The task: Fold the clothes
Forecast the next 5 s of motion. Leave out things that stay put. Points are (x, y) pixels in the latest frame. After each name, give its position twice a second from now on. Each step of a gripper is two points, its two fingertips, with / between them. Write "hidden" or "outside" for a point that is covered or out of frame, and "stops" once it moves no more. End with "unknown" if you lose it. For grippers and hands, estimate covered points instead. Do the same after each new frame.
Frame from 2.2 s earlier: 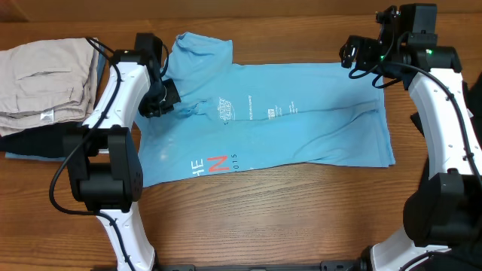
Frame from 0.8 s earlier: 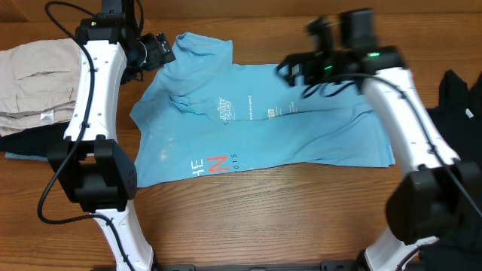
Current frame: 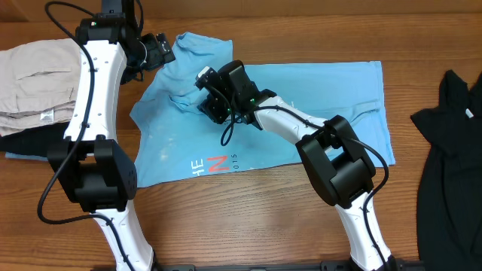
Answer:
robot's left gripper: (137, 73)/(169, 57) (137, 73)/(169, 57) (137, 73)/(169, 57) (137, 73)/(169, 57) (137, 73)/(169, 57) (137, 73)/(169, 57) (137, 73)/(169, 57) (137, 73)/(169, 57) (137, 73)/(169, 57) (164, 44)/(187, 36) (169, 35)/(187, 36)
robot's right gripper: (202, 111)/(210, 101) (205, 109)/(212, 100) (211, 102)/(213, 99) (211, 105)/(213, 102) (223, 94)/(226, 92) (320, 54)/(357, 53) (384, 46)/(416, 57) (356, 61)/(388, 67) (365, 70)/(377, 72) stops

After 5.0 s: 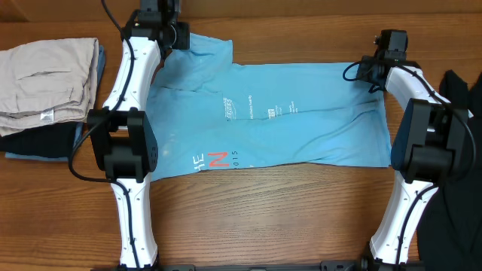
robot's left gripper: (169, 35)/(187, 36) (149, 47)/(172, 58) (159, 39)/(181, 52) (166, 31)/(189, 43) (170, 30)/(193, 35) (162, 21)/(187, 28) (165, 28)/(188, 39) (185, 38)/(186, 39) (185, 42)/(185, 42) (185, 43)/(185, 43) (177, 33)/(177, 33)
robot's right gripper: (366, 72)/(376, 74) (366, 72)/(376, 74) (366, 72)/(376, 74) (366, 72)/(376, 74) (366, 72)/(376, 74) (366, 72)/(376, 74) (365, 72)/(376, 74) (369, 72)/(372, 72) (355, 62)/(383, 67) (369, 63)/(369, 63) (376, 50)/(376, 50)

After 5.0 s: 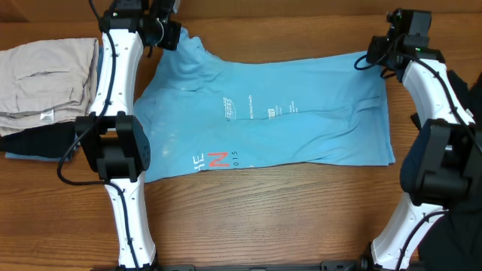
light blue T-shirt: (260, 113) (259, 124) (256, 136) stops
robot's left gripper: (177, 36)/(177, 36) (158, 74)/(158, 74) (152, 116)/(152, 116) (149, 141)/(149, 141) (147, 146)/(149, 145) (184, 115)/(189, 113) stops
robot's right gripper: (377, 50)/(377, 50) (381, 74)/(381, 74) (382, 116)/(382, 116) (383, 141)/(383, 141) (375, 128)/(392, 135) (283, 114)/(283, 114) (270, 141)/(270, 141) (295, 146)/(295, 146) (358, 152)/(358, 152) (365, 128)/(371, 130) (374, 122)/(386, 128)

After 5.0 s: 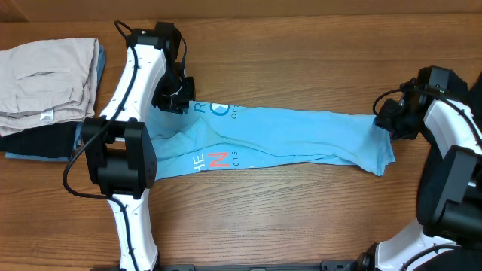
robot's left gripper: (183, 112)/(187, 111) (183, 112)/(187, 112) (182, 112)/(187, 111) (184, 109)/(186, 109) (197, 103)/(210, 103) (200, 112)/(212, 117) (203, 121)/(208, 124) (205, 138)/(205, 138) (209, 153)/(209, 153) (208, 172)/(210, 173) (194, 120)/(194, 120)
robot's right gripper: (374, 121)/(386, 127) (372, 127)/(387, 134) (383, 113)/(385, 114) (387, 89)/(390, 90) (346, 99)/(372, 111) stops

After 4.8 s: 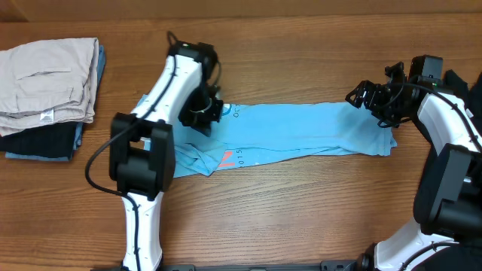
light blue T-shirt: (255, 135) (255, 135) (255, 135) (258, 134) (277, 131) (276, 131) (257, 133) stops
robot's left gripper: (209, 134)/(210, 134) (172, 109)/(173, 108) (157, 114)/(184, 100) (150, 115)/(179, 103) stops
robot's right gripper: (346, 99)/(372, 112) (349, 99)/(375, 111) (374, 121)/(395, 126) (381, 121)/(382, 121) (425, 105)/(425, 105) (346, 101)/(346, 101) (293, 111)/(293, 111) (285, 114)/(286, 114) (286, 114)/(297, 115) (288, 135)/(288, 135) (273, 145)/(274, 145)

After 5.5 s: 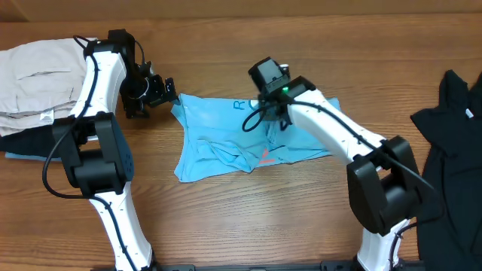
light blue T-shirt: (255, 133) (255, 133) (255, 133) (254, 133) (254, 133) (252, 132) (249, 131) (249, 131) (252, 130) (269, 128) (285, 127)
robot's right gripper: (277, 110)/(282, 110) (289, 124)/(293, 124) (287, 151)/(290, 151) (261, 113)/(276, 115) (264, 115)/(280, 117) (267, 102)/(268, 103) (307, 85)/(332, 87) (324, 122)/(340, 127) (335, 120)/(335, 120) (395, 91)/(395, 91) (309, 99)/(309, 99)

